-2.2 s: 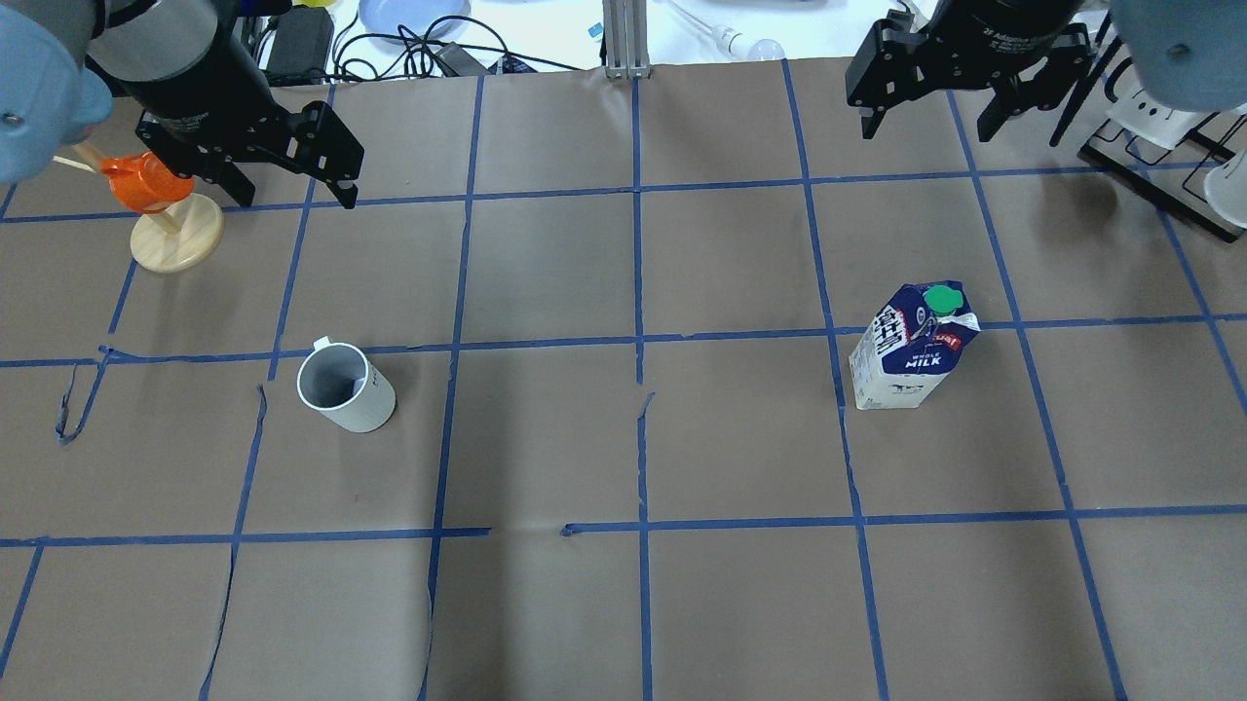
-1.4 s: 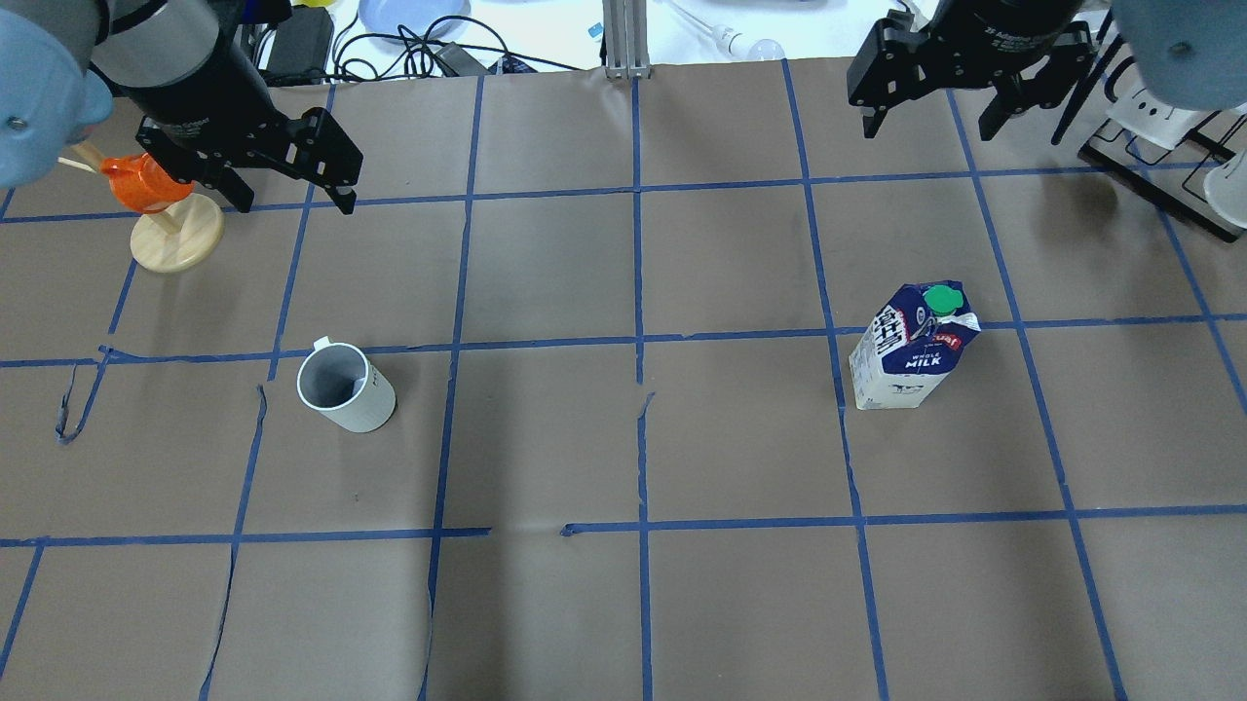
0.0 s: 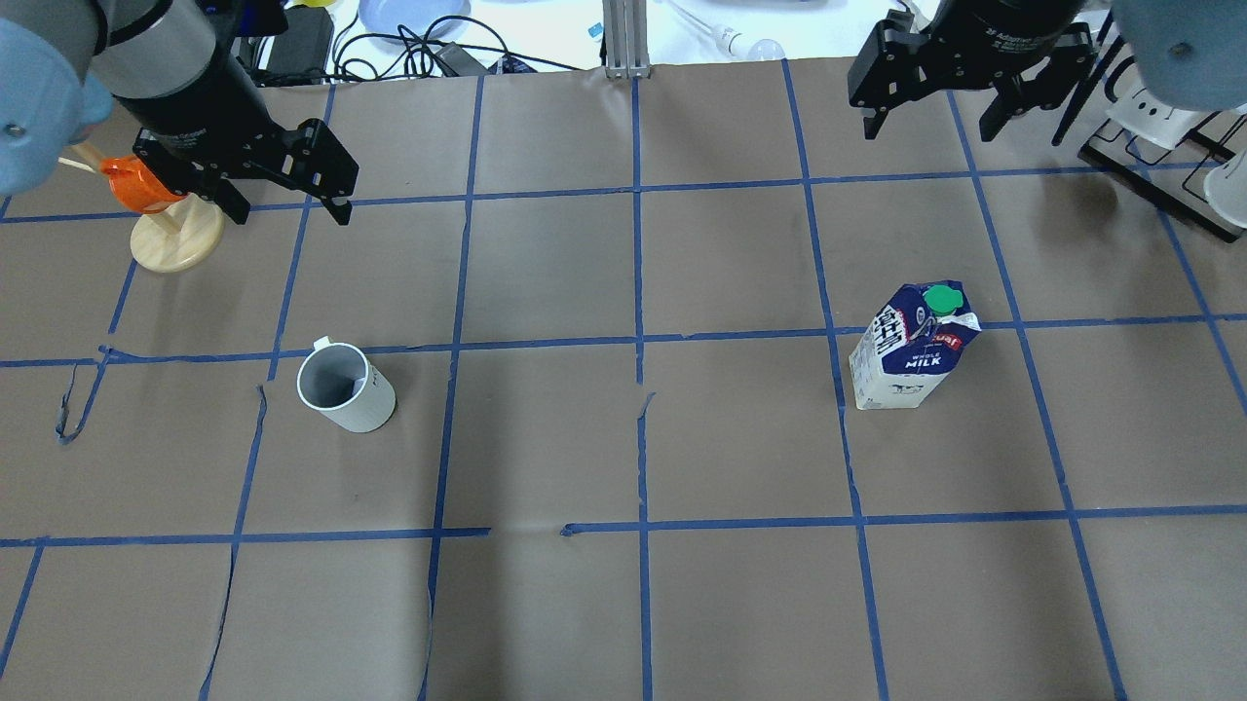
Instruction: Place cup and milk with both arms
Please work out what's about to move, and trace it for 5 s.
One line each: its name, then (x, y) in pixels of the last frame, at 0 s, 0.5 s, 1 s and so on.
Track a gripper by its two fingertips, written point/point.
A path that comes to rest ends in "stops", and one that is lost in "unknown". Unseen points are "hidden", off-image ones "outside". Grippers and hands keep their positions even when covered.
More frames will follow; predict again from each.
white mug: (347, 386) (347, 386) (347, 386) (347, 386) (347, 386) (350, 383) (355, 378) (361, 337) (393, 270) (444, 243) (531, 259)
robot's left gripper: (250, 219)/(343, 218) (222, 244)/(314, 238) (199, 307)/(284, 291) (240, 356)/(317, 339) (255, 393)/(328, 374) (275, 399)/(337, 379) (313, 392)/(322, 388) (324, 359)/(326, 357) (360, 283)/(363, 281) (464, 257)/(467, 254) (568, 272)/(570, 269)

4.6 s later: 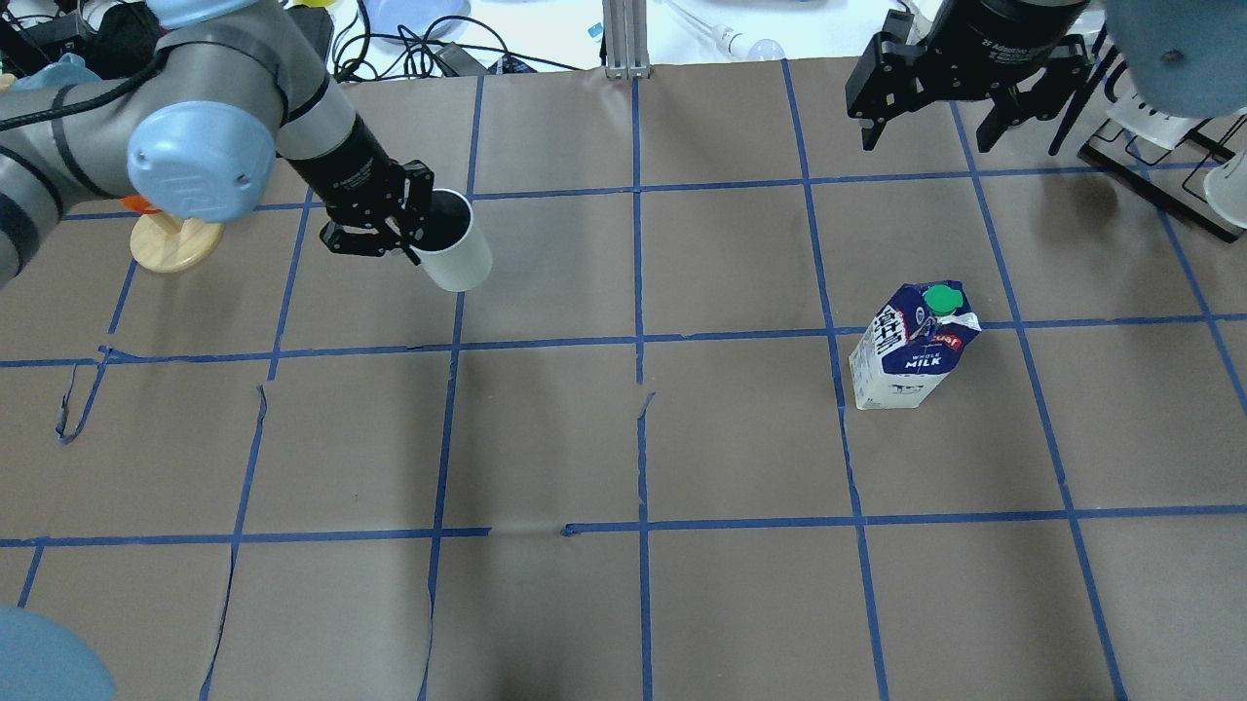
white mug: (450, 240) (543, 262) (629, 284) (625, 298) stops
blue and white milk carton: (910, 347) (910, 347) (910, 347) (910, 347) (910, 347) (911, 347) (913, 348) (902, 328) (870, 270) (764, 238) (715, 269)
robot's left gripper: (480, 257)/(483, 255) (576, 276)/(579, 273) (611, 302)/(613, 299) (610, 312)/(617, 301) (594, 311)/(624, 265) (529, 273)/(578, 222) (367, 215)/(443, 175) (226, 183)/(320, 166) (213, 184)/(310, 169) (239, 216)/(333, 197) (236, 240)/(331, 220)
robot's right gripper: (871, 141)/(978, 143) (875, 143)/(981, 146) (872, 148)/(975, 150) (870, 156)/(971, 157) (885, 214)/(979, 214) (893, 290)/(980, 289) (908, 320)/(970, 319) (925, 314)/(961, 314) (879, 239)/(915, 240) (763, 205)/(797, 206) (712, 240)/(745, 241)

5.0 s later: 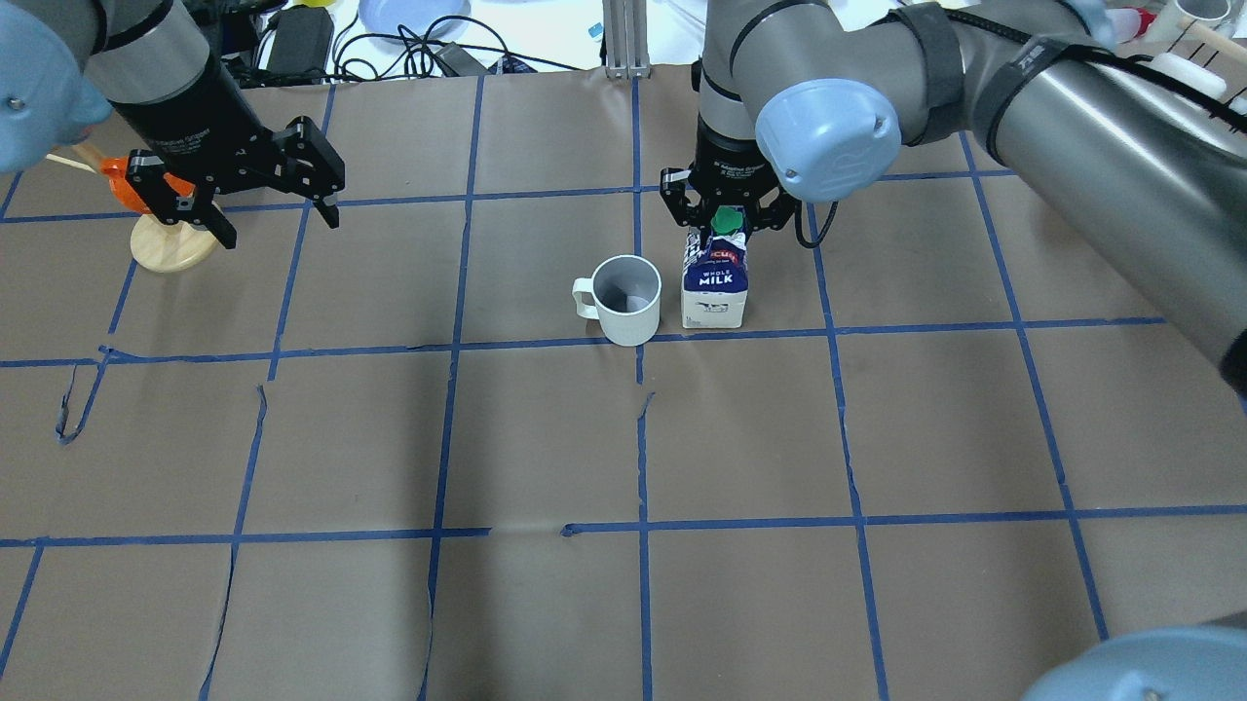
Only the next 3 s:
robot's left gripper: (236, 239)/(331, 219) (226, 252)/(325, 231) (213, 257)/(316, 236) (214, 260)/(315, 239) (224, 276)/(322, 253) stops
robot's right gripper: (713, 238)/(746, 240) (704, 253)/(737, 254) (703, 219)/(782, 220) (824, 165)/(923, 160) (887, 177)/(996, 168) (874, 179)/(982, 174) (869, 178)/(977, 175)

